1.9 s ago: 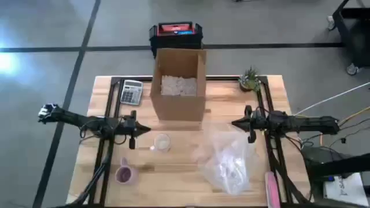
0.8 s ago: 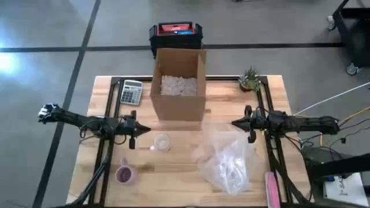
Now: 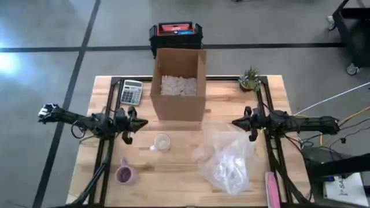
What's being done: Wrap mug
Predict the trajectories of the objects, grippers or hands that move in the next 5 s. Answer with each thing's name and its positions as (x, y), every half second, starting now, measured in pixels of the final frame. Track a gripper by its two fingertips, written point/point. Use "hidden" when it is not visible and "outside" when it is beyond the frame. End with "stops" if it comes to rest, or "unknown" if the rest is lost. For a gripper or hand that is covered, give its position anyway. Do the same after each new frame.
bubble wrap sheet: (223, 150) (223, 150) (223, 150) (223, 150) (223, 149) (215, 141) (213, 139) (213, 139) (213, 138) (213, 135) (212, 132)
bubble wrap sheet: (228, 166) (228, 166) (228, 166) (226, 165) (224, 165) (213, 163) (210, 162) (209, 162) (208, 162) (206, 162) (205, 163)
left gripper: (148, 122)/(148, 121) (150, 117)/(150, 116) (163, 120)/(163, 119) (171, 126)/(171, 125) (180, 132)/(180, 131) (188, 132)/(188, 130) (191, 132)/(189, 124) (193, 130)/(188, 119) (191, 127)/(188, 120) (188, 123)/(186, 120) (187, 120)/(187, 118)
right gripper: (232, 121)/(232, 122) (232, 116)/(232, 117) (221, 126)/(222, 129) (219, 129)/(220, 132) (218, 133)/(219, 135) (220, 123)/(221, 125) (221, 123)/(221, 124) (220, 124)/(221, 126) (220, 124)/(220, 126) (227, 118)/(228, 124) (211, 133)/(213, 142)

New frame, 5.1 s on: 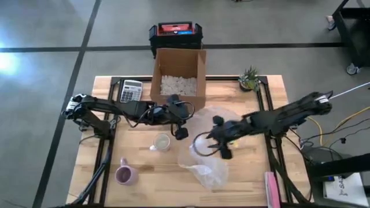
bubble wrap sheet: (212, 131) (212, 128) (206, 125) (199, 128) (194, 131) (195, 130) (202, 129) (204, 131) (202, 137) (199, 143) (195, 149)
bubble wrap sheet: (205, 164) (205, 167) (202, 174) (202, 176) (202, 179) (202, 180) stops
left gripper: (187, 120)/(187, 118) (186, 120)/(186, 118) (189, 114)/(188, 113) (187, 116)/(187, 115) (187, 122)/(187, 121) (191, 114)/(191, 113) (185, 142)/(185, 141) (172, 158)/(173, 156) (167, 166)/(168, 165) (164, 172)/(165, 171) (160, 178)/(160, 177)
right gripper: (206, 138)/(208, 147) (224, 146)/(225, 154) (231, 153)/(233, 159) (229, 150)/(232, 158) (232, 142)/(236, 148) (213, 139)/(214, 140) (229, 112)/(228, 114) (238, 106)/(237, 108) (234, 120)/(234, 121) (228, 138)/(227, 140) (222, 148)/(222, 152)

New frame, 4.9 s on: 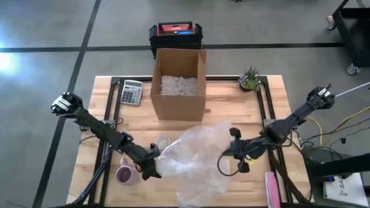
bubble wrap sheet: (196, 148) (193, 150) (191, 150) (185, 149) (184, 147) (186, 145) (186, 144) (186, 145) (189, 142) (198, 134) (200, 131)
left gripper: (161, 177)/(162, 176) (153, 180)/(153, 179) (156, 173)/(157, 172) (159, 170)/(160, 169) (164, 163)/(165, 162) (166, 159)/(167, 158) (166, 157)/(167, 156) (166, 157)/(167, 156) (166, 158)/(166, 157) (165, 161)/(165, 160) (166, 154)/(166, 152)
right gripper: (222, 153)/(222, 155) (220, 129)/(221, 140) (232, 125)/(231, 133) (220, 129)/(218, 138) (216, 131)/(214, 138) (221, 125)/(222, 133) (221, 121)/(220, 128) (215, 122)/(213, 126) (223, 116)/(222, 118) (235, 104)/(234, 106) (238, 107)/(237, 109)

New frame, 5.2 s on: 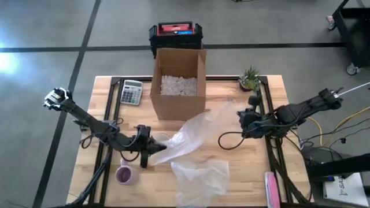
bubble wrap sheet: (198, 131) (196, 133) (195, 134) (196, 136) (197, 139) (196, 139) (195, 138) (196, 140) stops
left gripper: (166, 148)/(166, 146) (167, 132)/(167, 130) (170, 126)/(166, 120) (170, 130)/(164, 121) (167, 138)/(163, 126) (163, 139)/(159, 126) (159, 138)/(156, 125) (156, 142)/(154, 128) (162, 148)/(160, 135) (169, 153)/(167, 142) (169, 149)/(164, 139)
right gripper: (238, 112)/(237, 114) (238, 123)/(238, 126) (236, 127)/(237, 135) (224, 129)/(227, 141) (207, 134)/(212, 146) (200, 129)/(205, 138) (202, 122)/(203, 127) (203, 125)/(204, 127) (203, 126)/(204, 128) (202, 126)/(203, 128) (207, 128)/(208, 130)

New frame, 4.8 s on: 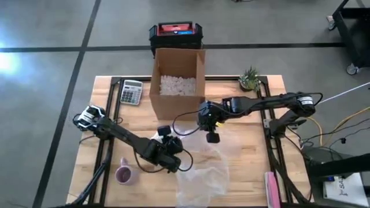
bubble wrap sheet: (196, 142) (194, 140) (191, 138) (187, 136) (187, 135) (193, 142) stops
left gripper: (169, 152)/(165, 142) (168, 146)/(162, 136) (167, 142)/(162, 134) (166, 139)/(162, 133) (165, 138)/(162, 132) (167, 142)/(163, 135) (169, 144)/(164, 134) (165, 142)/(161, 134) (161, 140)/(158, 135) (158, 138)/(156, 133) (156, 134)/(155, 130)
right gripper: (202, 126)/(203, 128) (213, 131)/(214, 133) (214, 133)/(215, 139) (215, 136)/(217, 145) (219, 144)/(221, 150) (229, 150)/(230, 153) (226, 151)/(226, 153) (224, 151)/(225, 153) (223, 151)/(223, 153) (221, 151)/(221, 152) (219, 150)/(220, 152)

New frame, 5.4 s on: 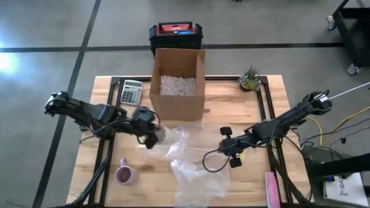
white mug: (159, 135) (171, 137) (182, 139) (189, 140) stops
left gripper: (155, 131)/(153, 128) (167, 133)/(165, 130) (179, 136)/(177, 132) (186, 137)/(185, 133) (187, 138)/(185, 131) (188, 138)/(185, 130) (186, 138)/(183, 128) (171, 144)/(166, 133) (167, 145)/(163, 135) (166, 148)/(163, 139) (165, 149)/(163, 141)

